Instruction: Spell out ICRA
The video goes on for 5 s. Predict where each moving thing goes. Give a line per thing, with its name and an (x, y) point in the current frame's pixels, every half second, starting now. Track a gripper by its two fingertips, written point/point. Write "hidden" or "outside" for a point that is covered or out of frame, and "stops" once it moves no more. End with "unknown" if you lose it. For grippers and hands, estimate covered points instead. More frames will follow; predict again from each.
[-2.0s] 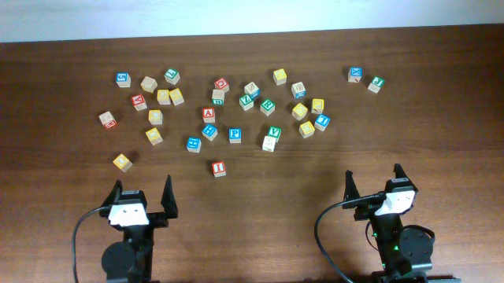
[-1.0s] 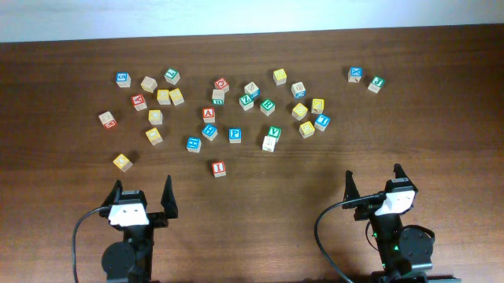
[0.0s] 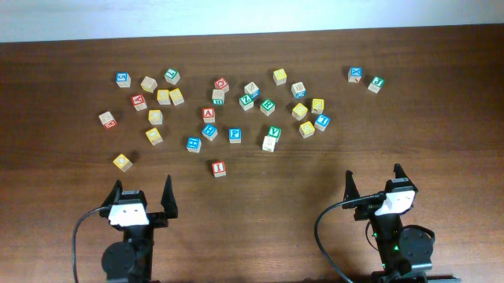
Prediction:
red letter I block: (219, 168) (219, 168) (219, 168) (219, 168) (219, 168) (219, 168) (219, 168) hidden hidden hidden (206, 160)
robot's left gripper: (121, 181)/(164, 177) (164, 170)/(205, 197) (123, 141)/(176, 171) (184, 108)/(211, 121) (178, 141)/(217, 142) (177, 172)/(218, 168) (187, 173)/(223, 161) (200, 175)/(233, 167) (209, 169)/(219, 167) (209, 171)/(217, 169) (213, 175)/(221, 173)

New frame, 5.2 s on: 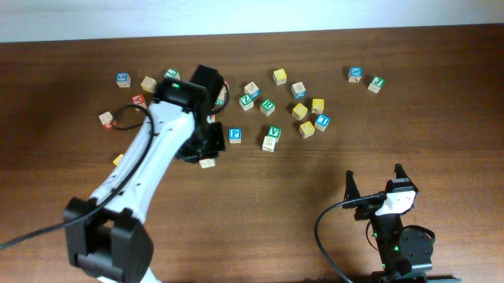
red letter I block: (206, 160) (198, 174) hidden hidden hidden hidden (226, 192) stops
robot's left gripper: (203, 159)/(211, 158) (200, 179)/(208, 177) (211, 190)/(218, 189) (217, 194)/(224, 192) (218, 196)/(226, 194) (219, 190)/(231, 189) (195, 161)/(233, 153) (146, 121)/(185, 109) (102, 136)/(136, 114) (137, 140)/(166, 122) (142, 124)/(169, 112)

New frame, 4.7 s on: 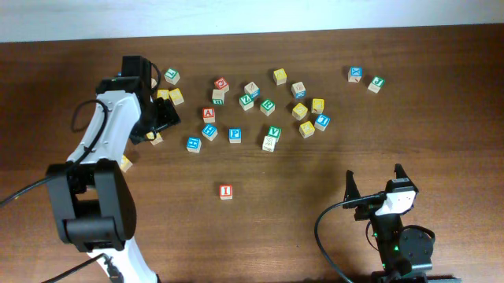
yellow letter C block: hidden (155, 117) (155, 117) hidden hidden hidden (173, 118) (253, 190) hidden hidden (244, 192)
robot's left gripper: (146, 136)/(173, 123) (139, 113)/(166, 99) (137, 107)/(162, 100) (149, 117)/(170, 116) (153, 113)/(164, 113) (155, 115)/(162, 115) (170, 112)/(176, 110) (249, 183)/(256, 183) (239, 186)/(246, 186) (239, 186)/(246, 186) (237, 188)/(250, 188)

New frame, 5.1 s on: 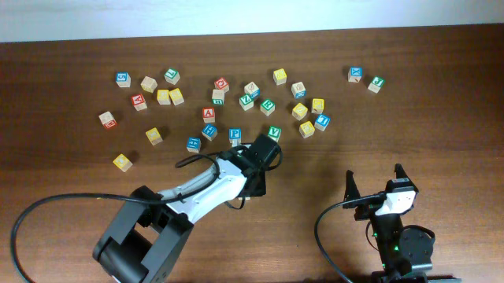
robot's left gripper: (237, 186)/(253, 185) (228, 153)/(246, 150) (134, 137)/(169, 118) (138, 151)/(174, 132) (162, 141)/(199, 128) (126, 128)/(162, 110) (142, 119)/(175, 103) (174, 129)/(210, 121) (108, 141)/(141, 116) (96, 156)/(126, 126) (98, 157)/(127, 126)

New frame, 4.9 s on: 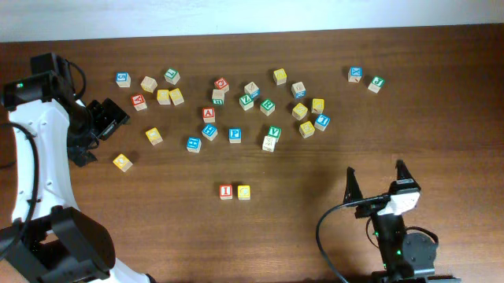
green letter R block: (268, 107) (268, 107) (268, 107) (268, 107) (268, 107) (268, 107) (268, 107) (270, 116) (275, 156) (273, 184) (265, 189)
robot's right gripper: (350, 169)/(390, 164) (346, 184)/(384, 159) (333, 126)/(371, 100) (252, 101)/(279, 95) (261, 81)/(289, 97) (257, 96)/(277, 108) (263, 102)/(273, 108) (265, 106)/(273, 109) (295, 119)/(304, 120) (262, 183)/(271, 182) (258, 189)/(266, 188)

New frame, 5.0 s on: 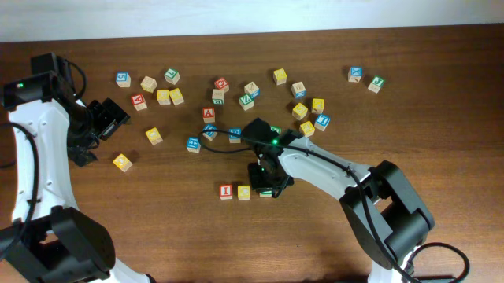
robot's right gripper: (258, 189)/(266, 188) (251, 190)/(265, 188) (255, 131)/(276, 128) (258, 181)/(284, 185) (260, 190)/(275, 195) (259, 188)/(270, 188) (250, 191)/(260, 190) (254, 184)/(265, 183) (258, 191)/(268, 192) (250, 188)/(267, 189) (249, 130)/(275, 129)

